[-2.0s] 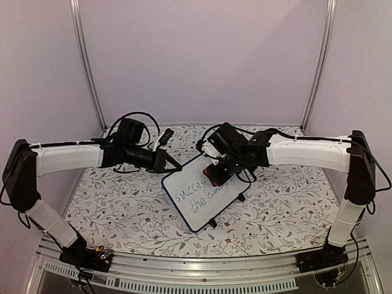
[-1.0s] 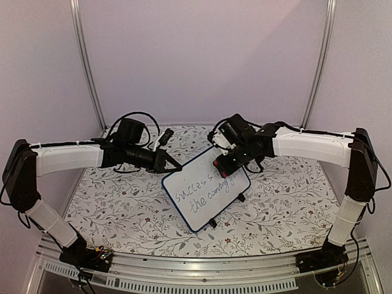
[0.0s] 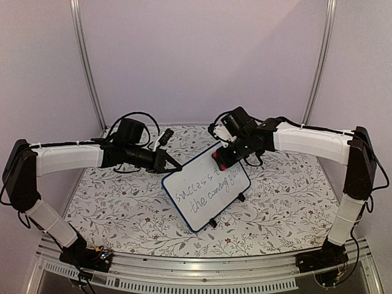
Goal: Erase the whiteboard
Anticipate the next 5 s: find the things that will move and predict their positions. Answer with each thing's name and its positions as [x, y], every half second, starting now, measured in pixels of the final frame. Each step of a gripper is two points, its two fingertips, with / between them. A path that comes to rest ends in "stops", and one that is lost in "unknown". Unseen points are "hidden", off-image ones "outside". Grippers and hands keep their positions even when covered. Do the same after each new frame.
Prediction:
red and black eraser: [220, 160] [227, 166] [221, 159] [207, 180] [188, 200] [186, 201] [183, 202] [183, 197] [180, 199] [180, 204] [182, 209]
robot's left gripper: [181, 169]/[181, 169] [181, 169]/[182, 169] [182, 169]/[182, 169] [177, 166]/[185, 165] [164, 158]/[174, 158] [162, 171]/[168, 170] [165, 172]/[170, 171] [168, 175]/[170, 174] stops
robot's right gripper: [219, 160]/[223, 158] [225, 166]/[229, 163] [223, 156]/[228, 154] [206, 181]/[211, 178] [186, 200]/[191, 196] [178, 197]/[183, 193] [182, 203]/[187, 199] [181, 197]/[186, 193] [178, 197]/[183, 193] [178, 200]/[183, 196] [180, 207]/[185, 203]

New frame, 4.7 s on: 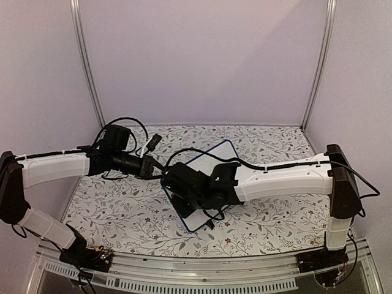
red and black eraser: [180, 205] [183, 212] [185, 214] [187, 209] [190, 206] [189, 201] [199, 202] [196, 194] [199, 193] [201, 190] [204, 189]
robot's right gripper: [179, 202]/[184, 198] [182, 210]/[187, 207] [183, 208]/[188, 204] [180, 192]/[185, 188] [190, 204]/[195, 201] [185, 192]/[189, 188] [194, 196]/[199, 192] [196, 194]/[201, 191] [194, 186]/[199, 183] [202, 194]/[207, 190] [198, 182]/[203, 179]

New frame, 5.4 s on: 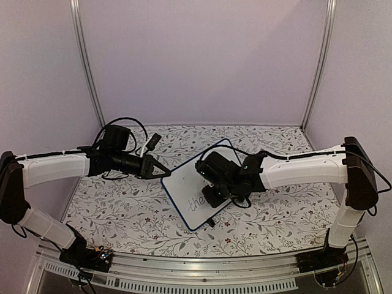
red and black eraser: [212, 195] [211, 190] [209, 184] [209, 181] [214, 183] [218, 185] [223, 184] [221, 186] [217, 184] [213, 178] [216, 179]
robot's right gripper: [209, 194]/[214, 191] [201, 181]/[206, 178] [210, 190]/[215, 187] [204, 178]/[209, 175] [211, 186]/[216, 183] [216, 183]/[221, 180] [220, 183]/[225, 180] [218, 187]/[223, 184] [214, 183]/[219, 180] [209, 177]/[214, 174] [215, 178]/[220, 175]

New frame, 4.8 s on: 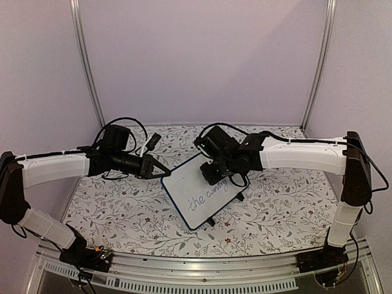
red and black eraser: [210, 173] [222, 184] [219, 182] [215, 178] [222, 180] [226, 181] [219, 177] [213, 170] [214, 170] [217, 170] [220, 171]
robot's right gripper: [207, 172]/[212, 169] [222, 185]/[227, 182] [218, 182]/[222, 179] [211, 175]/[216, 172] [208, 169]/[213, 166] [225, 180]/[230, 177] [218, 178]/[223, 175] [210, 169]/[215, 166] [220, 179]/[224, 176] [222, 180]/[227, 178] [215, 169]/[220, 166]

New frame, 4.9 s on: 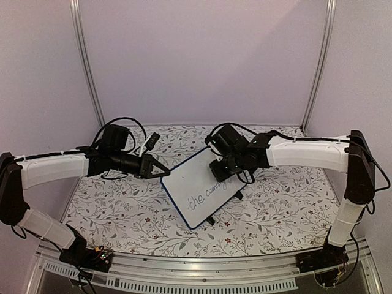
red and black eraser: [219, 170] [223, 175] [226, 178] [222, 170] [227, 173] [231, 175] [225, 168] [226, 170] [230, 177] [229, 173] [230, 170]
robot's right gripper: [216, 170]/[221, 168] [217, 171]/[222, 169] [224, 181]/[229, 178] [216, 166]/[221, 164] [226, 175]/[230, 172] [228, 176]/[233, 173] [222, 168]/[227, 166] [223, 170]/[228, 168] [227, 177]/[232, 175] [225, 173]/[230, 170] [224, 167]/[229, 165]

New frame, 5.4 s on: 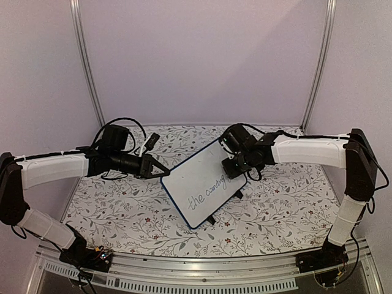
red and black eraser: [231, 168] [233, 167] [236, 165] [241, 165] [227, 176] [206, 200] [195, 210] [193, 212] [196, 217] [194, 218] [190, 215]
robot's right gripper: [229, 169]/[234, 166] [234, 166]/[238, 164] [235, 165]/[239, 163] [238, 166]/[243, 164] [227, 172]/[232, 169] [201, 205]/[206, 201] [194, 205]/[199, 201] [193, 206]/[198, 202] [198, 215]/[202, 211] [193, 212]/[197, 207] [193, 211]/[197, 206]

